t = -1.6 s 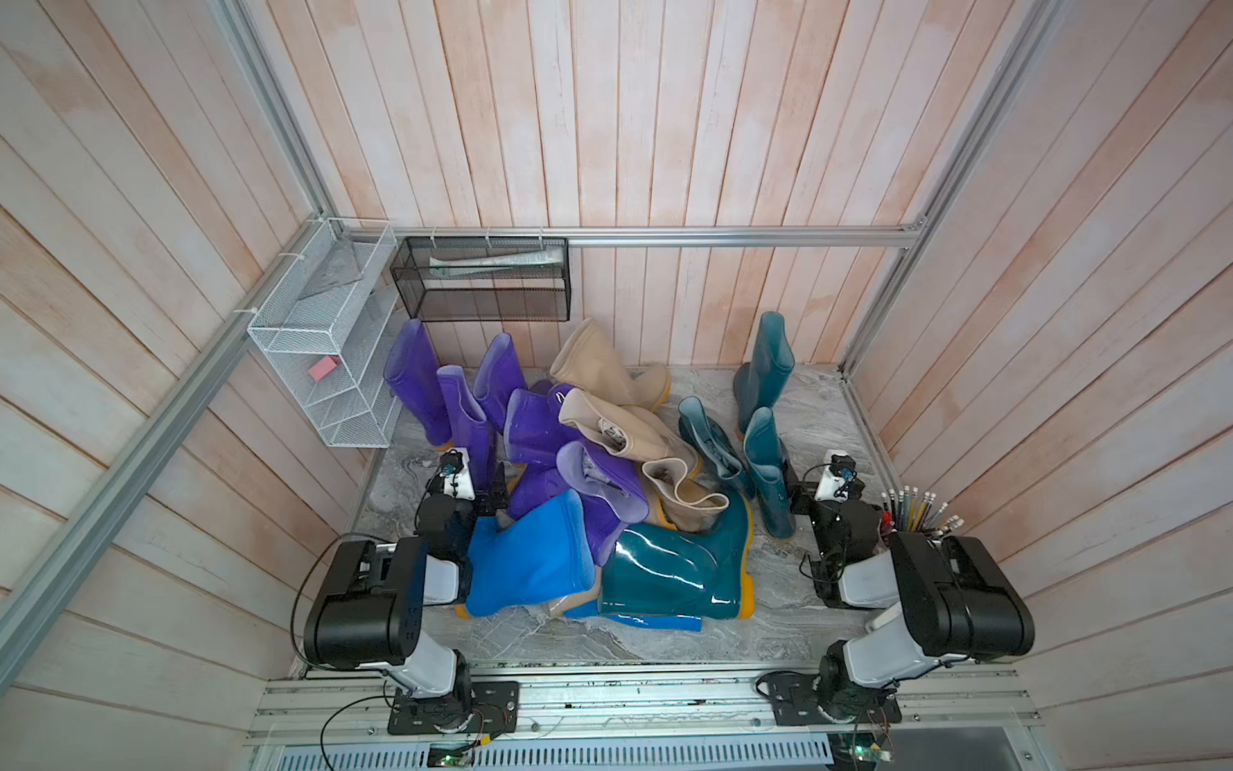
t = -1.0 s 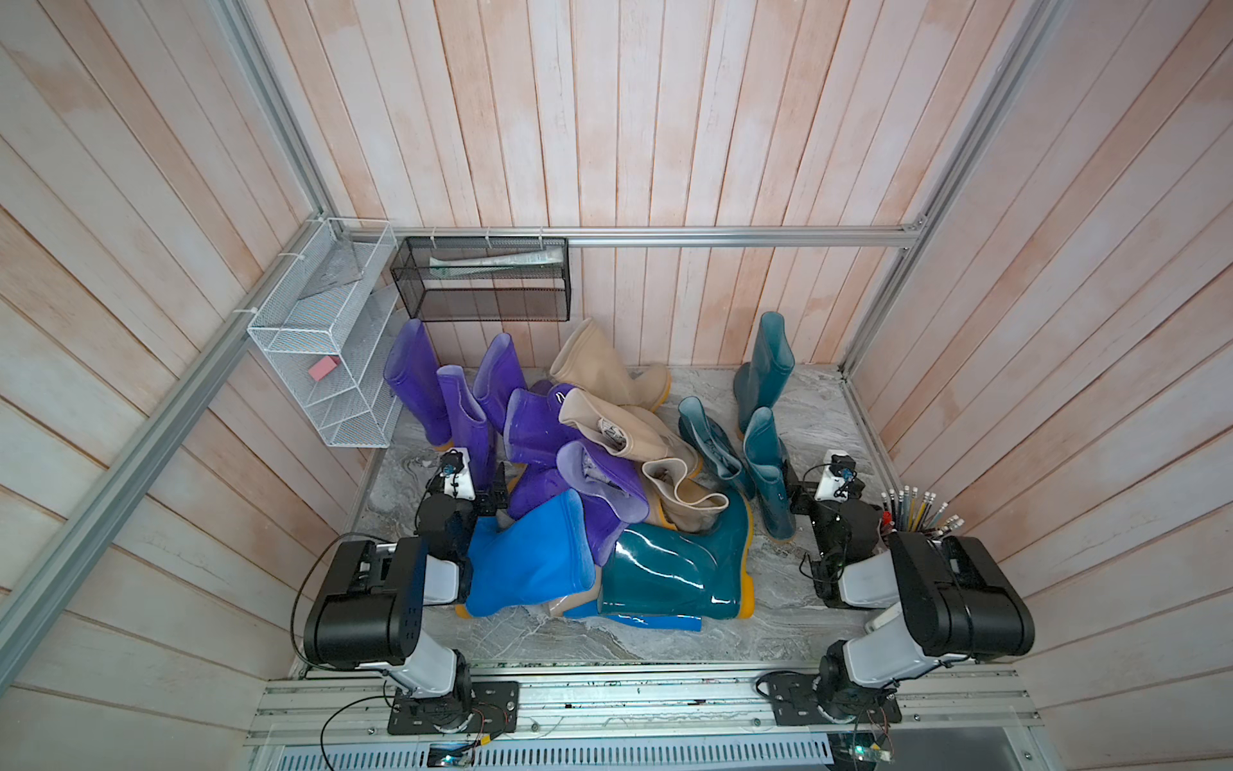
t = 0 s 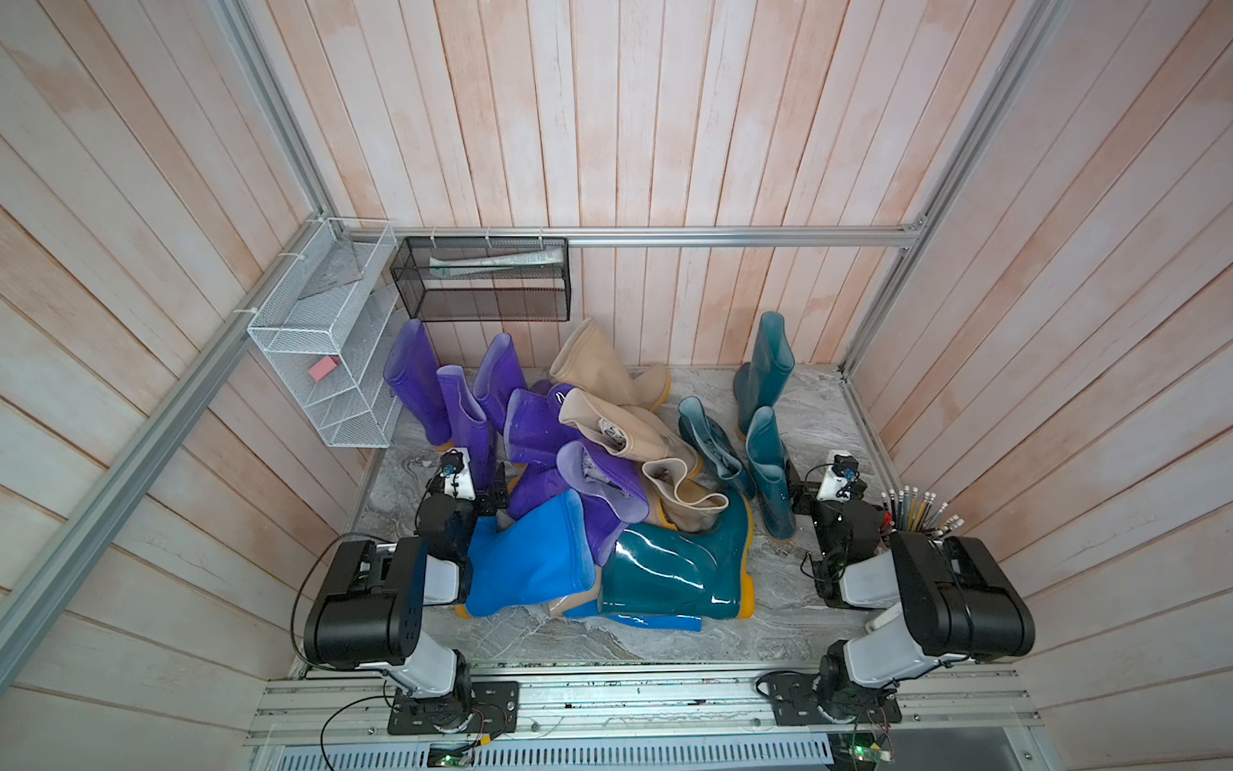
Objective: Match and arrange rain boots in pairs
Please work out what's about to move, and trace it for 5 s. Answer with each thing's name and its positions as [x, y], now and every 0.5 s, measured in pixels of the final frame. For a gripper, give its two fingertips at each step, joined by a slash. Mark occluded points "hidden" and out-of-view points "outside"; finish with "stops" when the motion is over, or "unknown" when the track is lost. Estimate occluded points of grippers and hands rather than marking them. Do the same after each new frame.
teal rain boot: [765, 370] [765, 370] [765, 370] [765, 370] [765, 370] [765, 370] [765, 370] [773, 370] [792, 370] [811, 370] [825, 371]
teal rain boot: [769, 472] [782, 476] [791, 478] stops
teal rain boot: [713, 445] [721, 442] [730, 439] [738, 437] stops
robot's left gripper: [457, 465]/[502, 465] [416, 432]/[472, 427] [390, 374]/[452, 369] [395, 384]/[446, 367] [521, 338]/[554, 333] [535, 379]/[567, 377] [537, 378]/[569, 377] [528, 378]/[557, 375] stops
robot's right gripper: [788, 462]/[835, 465] [806, 441]/[856, 449] [832, 360]/[889, 371] [828, 367]/[871, 380] [837, 352]/[849, 356] [802, 337]/[837, 345] [762, 330]/[795, 334] [776, 335]/[777, 335] [798, 330]/[799, 330] [831, 311]/[833, 311] [848, 335]/[849, 335]

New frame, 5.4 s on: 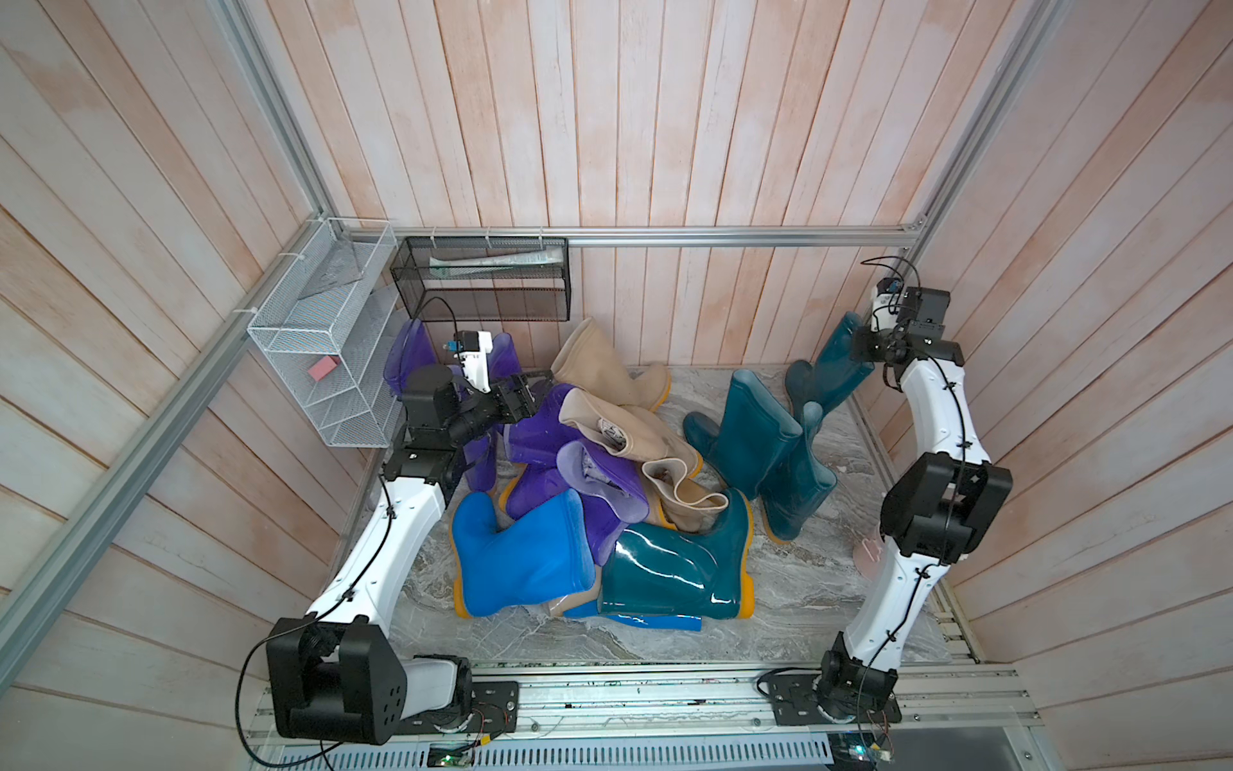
teal rain boot: [828, 372] [857, 382] [848, 380] stops
teal rain boot: [794, 478] [794, 478] [794, 478] [794, 478] [794, 478] [794, 478] [794, 478] [794, 478] [796, 475] [797, 473] [798, 449]
robot's left gripper: [523, 378]/[551, 375] [525, 378]/[552, 375] [525, 377]/[552, 373] [525, 377]/[553, 374] [528, 378]/[556, 375] [593, 389]/[620, 415] [611, 402]/[633, 422] stops
robot's right gripper: [860, 338]/[861, 338] [874, 340]/[875, 340] [867, 338]/[869, 338] [859, 338]/[862, 338] [850, 304]/[882, 307] [829, 348]/[865, 353] [824, 424]/[858, 429] [818, 440]/[860, 445] [795, 474]/[829, 478] [811, 471]/[813, 471] [814, 449]/[816, 449]

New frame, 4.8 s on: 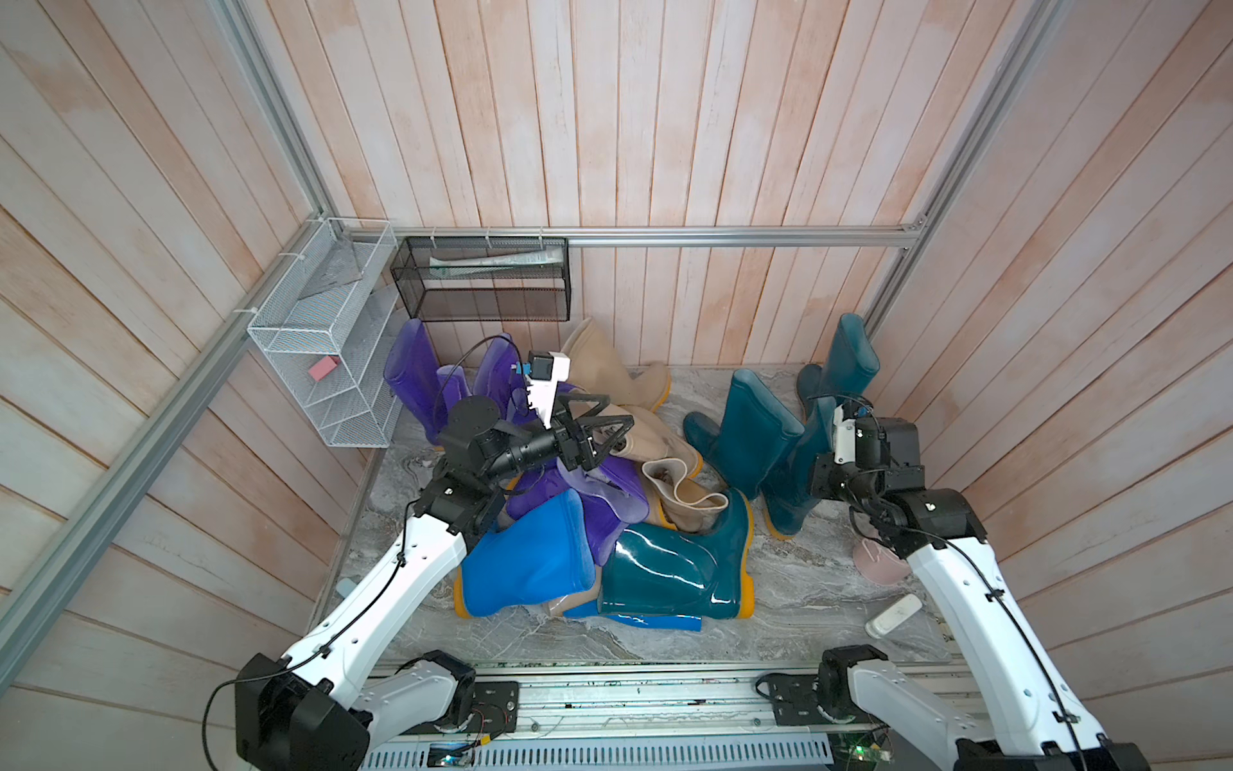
teal rain boot: [798, 468] [800, 420] [799, 374] [799, 364] [803, 370] stops
teal rain boot: [744, 436] [744, 436] [744, 436] [744, 436] [744, 436] [744, 436] [744, 436] [743, 436] [738, 436] [737, 421] [741, 385]
robot's left gripper: [609, 400]/[632, 420] [609, 400]/[633, 419] [608, 399]/[632, 420] [606, 400]/[631, 420] [606, 400]/[632, 420] [606, 400]/[632, 421] [598, 396]/[628, 416] [547, 379]/[587, 390] [521, 377]/[563, 378] [515, 375]/[557, 376] [511, 373]/[553, 374]
robot's right gripper: [818, 464]/[821, 464] [807, 419]/[809, 419] [818, 373]/[820, 373] [817, 356]/[819, 356] [828, 365]/[829, 366] [819, 362]/[832, 364] [813, 332]/[844, 334] [758, 403]/[798, 399] [760, 417]/[762, 417] [767, 394]/[770, 394] [769, 352]/[772, 352]

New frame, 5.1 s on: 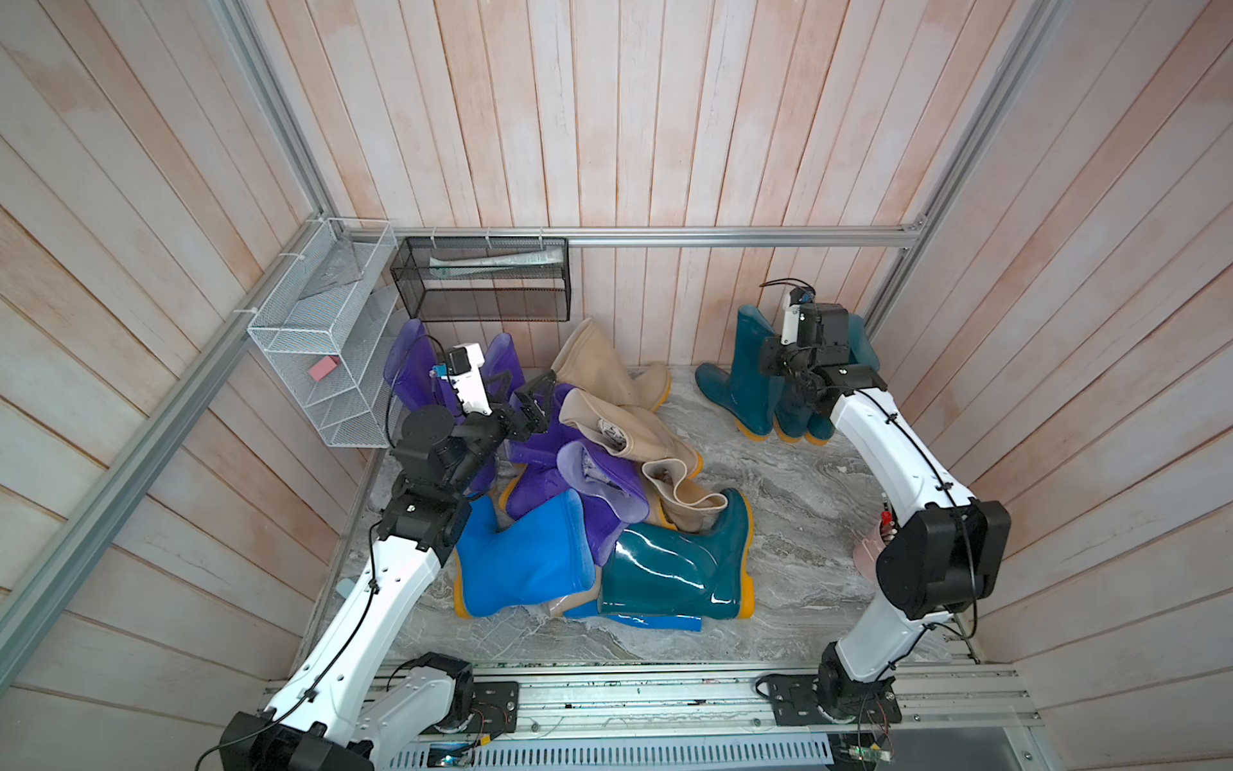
teal rain boot: [742, 378] [761, 376] stops
robot's left gripper: [511, 373]/[553, 374] [511, 373]/[553, 374] [511, 374]/[553, 374] [513, 374]/[554, 375] [514, 374]/[555, 375] [516, 373]/[556, 375] [517, 372]/[556, 374] [518, 373]/[557, 375] [517, 373]/[556, 374] [485, 380]/[531, 366] [480, 388]/[525, 375]
robot's right gripper: [770, 343]/[773, 343] [788, 344]/[791, 345] [805, 357]/[808, 358] [786, 347]/[798, 352] [812, 319]/[838, 327] [800, 387]/[827, 392] [763, 506]/[764, 506] [716, 554]/[716, 553] [651, 571]/[674, 563] [601, 553]/[640, 537] [596, 559]/[636, 540]

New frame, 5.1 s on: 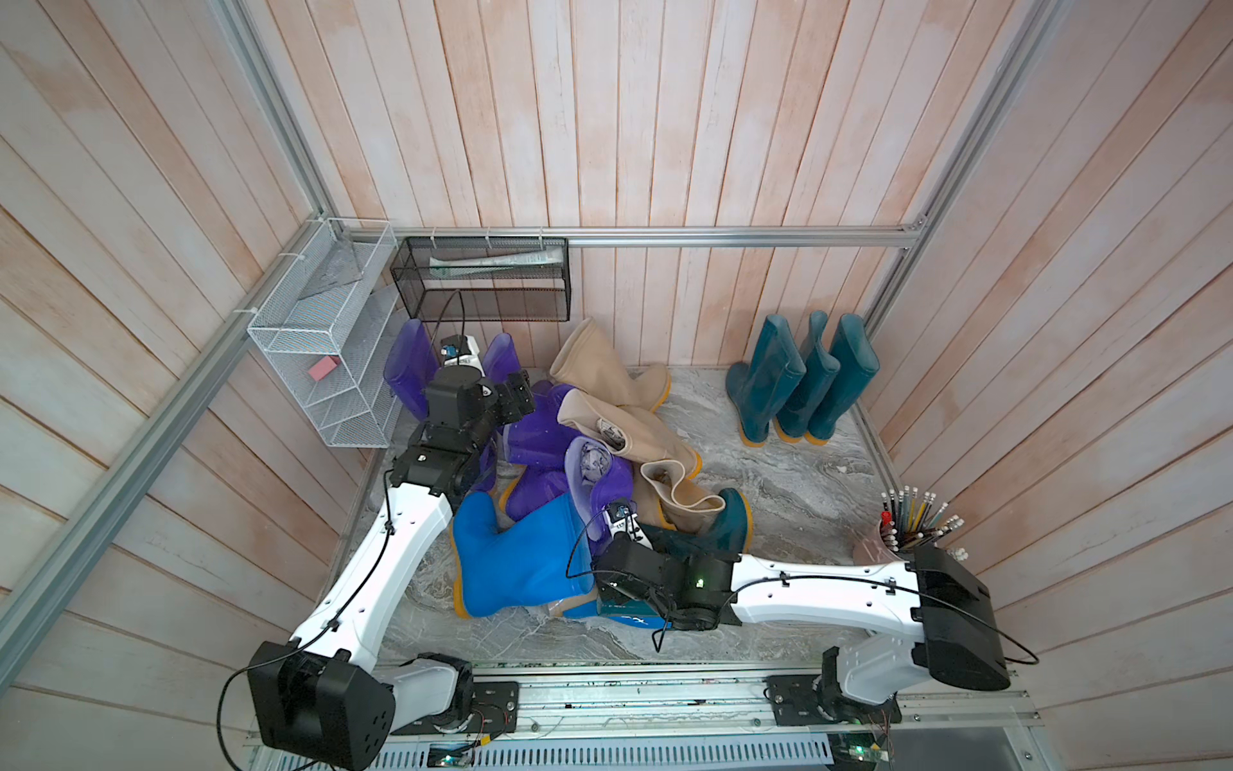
glossy teal rain boot: [680, 567] [680, 567] [681, 563] [691, 552] [721, 543] [760, 540] [777, 524] [783, 509] [791, 478] [793, 446] [784, 416]
beige rain boot: [628, 434] [624, 438] [623, 440] [623, 438] [630, 436] [638, 436] [660, 418] [665, 414] [668, 420] [673, 426] [673, 435]
robot's left gripper: [482, 387]/[526, 374] [491, 385]/[535, 375] [500, 382]/[542, 373] [504, 384]/[546, 376] [508, 380]/[549, 374] [553, 364]/[595, 370] [611, 378]/[648, 395] [641, 374]/[679, 394] [641, 352]/[682, 371] [665, 329]/[714, 352] [661, 392]/[686, 406]
robot's right gripper: [594, 563]/[635, 543] [590, 573]/[633, 551] [597, 607]/[635, 579] [623, 585]/[628, 582] [706, 572]/[708, 571] [798, 525]/[800, 525] [816, 488]/[819, 488] [825, 468]/[827, 468] [851, 458]/[853, 458] [846, 394]/[848, 394] [812, 362]/[814, 362]

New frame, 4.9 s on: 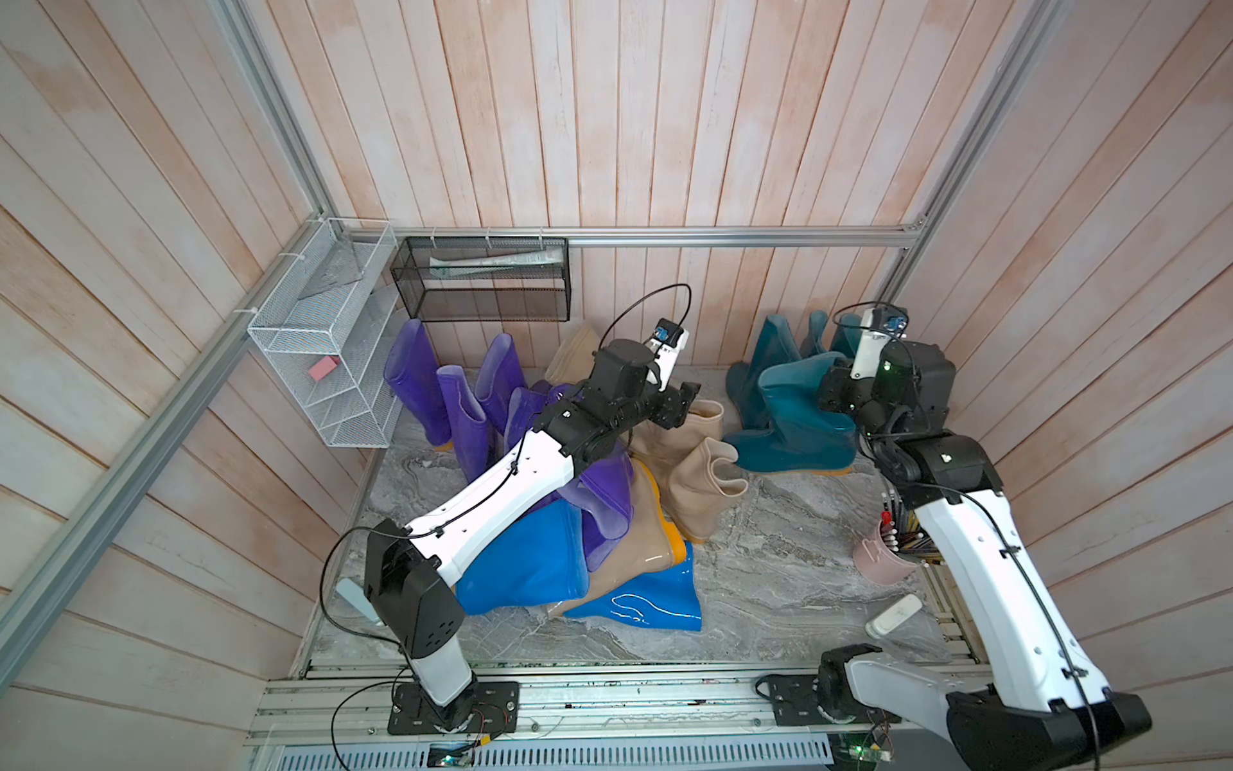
glossy teal rain boot: [794, 420] [746, 401] [733, 398] [721, 397] [703, 395] [701, 387] [700, 378] [714, 365] [721, 362] [725, 362] [734, 375]
beige rain boot: [676, 432] [661, 447] [659, 450] [662, 450] [669, 449] [685, 441] [703, 432] [718, 422] stops
beige rain boot: [701, 486] [679, 499] [676, 501] [679, 501] [686, 499] [693, 492] [700, 484] [705, 474] stops
robot's left gripper: [664, 372]/[697, 389] [624, 430]/[641, 439] [621, 439]/[647, 451] [626, 430]/[661, 446] [635, 415]/[674, 434] [636, 413]/[676, 431] [609, 405]/[653, 423] [587, 416]/[633, 432] stops
robot's right gripper: [835, 361]/[837, 361] [794, 351]/[795, 351] [762, 335]/[763, 336] [741, 374]/[743, 375] [736, 343]/[768, 343] [698, 381]/[725, 376] [714, 365]/[716, 365] [733, 346]/[735, 346] [744, 344]/[746, 345] [732, 328]/[753, 328] [753, 305]/[780, 304]

